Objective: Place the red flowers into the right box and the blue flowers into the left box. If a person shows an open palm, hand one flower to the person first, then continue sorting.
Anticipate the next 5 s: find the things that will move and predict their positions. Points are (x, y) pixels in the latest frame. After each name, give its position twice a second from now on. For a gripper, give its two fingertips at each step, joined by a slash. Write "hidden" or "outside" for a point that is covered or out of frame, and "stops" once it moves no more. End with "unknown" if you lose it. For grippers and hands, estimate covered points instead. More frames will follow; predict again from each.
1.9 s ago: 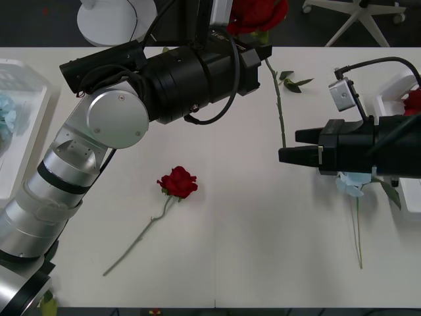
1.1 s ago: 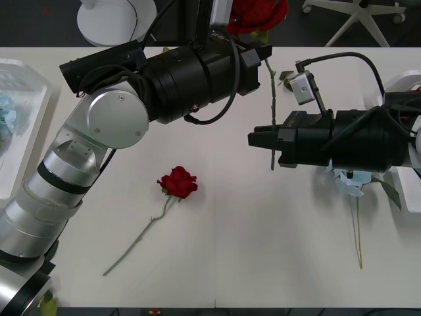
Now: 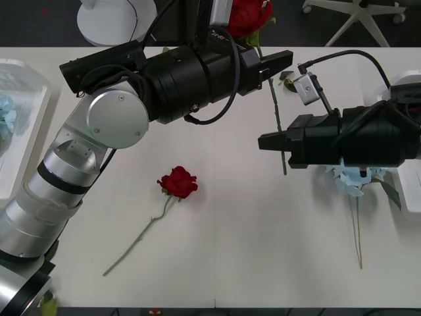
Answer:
red rose with straight stem: (264, 72) (336, 77) (418, 43) hidden hidden hidden hidden hidden hidden hidden hidden
red rose with bent stem: (157, 215) (157, 215) (157, 215) (157, 215) (157, 215) (157, 215) (157, 215) (157, 215) (157, 215) (153, 210) (156, 182)
left gripper: (292, 57)/(250, 51) (268, 35)/(228, 34) (117, 91)/(107, 78) (117, 190)/(97, 163) (129, 233)/(105, 205) (148, 238)/(123, 216) (157, 243)/(129, 221) (161, 243)/(132, 223) (151, 237)/(135, 227) (141, 228)/(136, 225) (142, 201)/(139, 198)
right gripper: (259, 143)/(261, 140) (335, 138)/(336, 136) outside outside outside outside outside (412, 134)/(420, 132) (380, 149)/(399, 143) (352, 173)/(375, 167) (341, 189)/(369, 184)

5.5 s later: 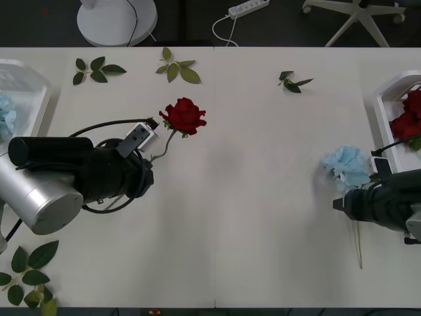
red rose with bent stem: (160, 149) (190, 80) (221, 40) (241, 32) (258, 32) (258, 32) (258, 32) (258, 32) (258, 32) (258, 33) (256, 36)
left gripper: (146, 169)/(143, 166) (187, 107)/(182, 105) (225, 58)/(220, 56) (247, 48)/(241, 46) (264, 46)/(259, 44) (264, 46)/(259, 44) (264, 46)/(259, 44) (264, 46)/(259, 44) (264, 46)/(259, 44) (264, 46)/(259, 44) (282, 43)/(240, 44)
right gripper: (334, 204)/(367, 199) (327, 201)/(362, 198) (324, 199)/(357, 192) (342, 189)/(367, 170) (364, 176)/(381, 144) (332, 143)/(346, 114) (288, 131)/(304, 103) (259, 124)/(276, 99) (250, 115)/(261, 99) (251, 107)/(254, 104) (253, 110)/(257, 106)

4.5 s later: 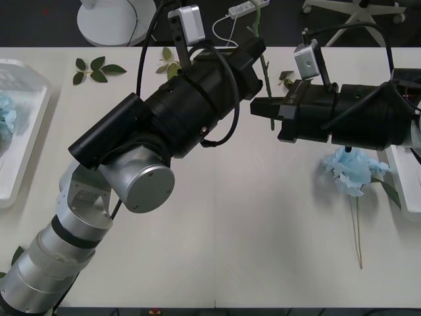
red rose with bent stem: (258, 33) (256, 36) (265, 50) (326, 51) hidden hidden hidden hidden hidden hidden hidden
left gripper: (264, 46)/(259, 44) (282, 43)/(240, 44) (275, 46)/(227, 46) (219, 68)/(183, 57) (151, 106)/(136, 79) (93, 136)/(96, 97) (80, 135)/(86, 95) (86, 140)/(92, 101) stops
right gripper: (251, 107)/(254, 104) (253, 110)/(257, 106) (281, 118)/(284, 115) (347, 115)/(349, 112) outside outside outside outside outside outside (379, 107)/(401, 105)

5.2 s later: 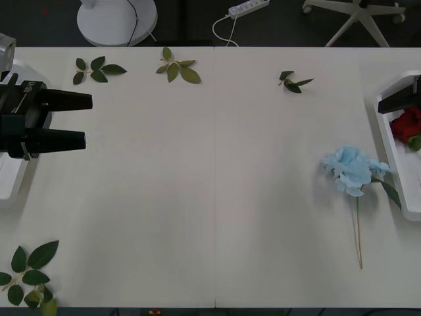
light blue flower: (357, 194) (357, 194) (357, 194) (357, 194) (357, 194) (356, 194) (354, 194) (351, 193) (347, 190) (338, 155) (307, 95)
right gripper: (379, 107)/(401, 105) (367, 141)/(392, 139) (354, 175)/(383, 172) (345, 203)/(377, 199) (341, 201)/(373, 199) (332, 200)/(367, 198) (332, 199)/(360, 199) (337, 198)/(353, 198) (343, 194)/(348, 194) (336, 160)/(341, 159) (301, 108)/(305, 106)

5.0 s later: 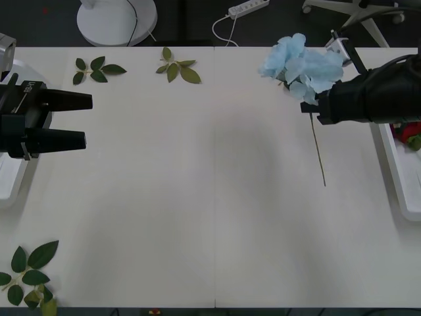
light blue flower: (307, 95) (266, 50) (228, 13) (204, 9) (194, 7) (192, 7) (192, 7) (192, 7) (167, 8) (137, 9) (53, 21)
left gripper: (86, 140)/(92, 101) (86, 142)/(93, 103) (89, 139)/(96, 103) (105, 120)/(110, 95) (142, 95)/(140, 81) (192, 67)/(181, 64) (231, 59)/(214, 61) (233, 60)/(226, 61) (206, 59)/(202, 60) (175, 59)/(170, 59) (92, 70)/(89, 71)
right gripper: (301, 108)/(305, 106) (260, 51)/(264, 49) (228, 5)/(232, 3) outside outside outside outside outside outside (222, 2)/(240, 0) (248, 24)/(263, 2)

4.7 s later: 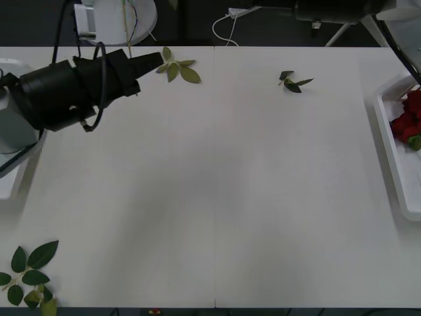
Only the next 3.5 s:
light blue flower: (124, 9) (5, 30) hidden hidden (2, 132) (2, 132) hidden hidden
left gripper: (162, 59)/(158, 59) (45, 78)/(43, 79) outside outside outside outside outside (89, 124)/(81, 103)
right gripper: (222, 2)/(240, 0) (265, 38)/(278, 3) (339, 120)/(335, 65) (364, 130)/(356, 72) (359, 131)/(354, 74) (355, 129)/(351, 72) stops

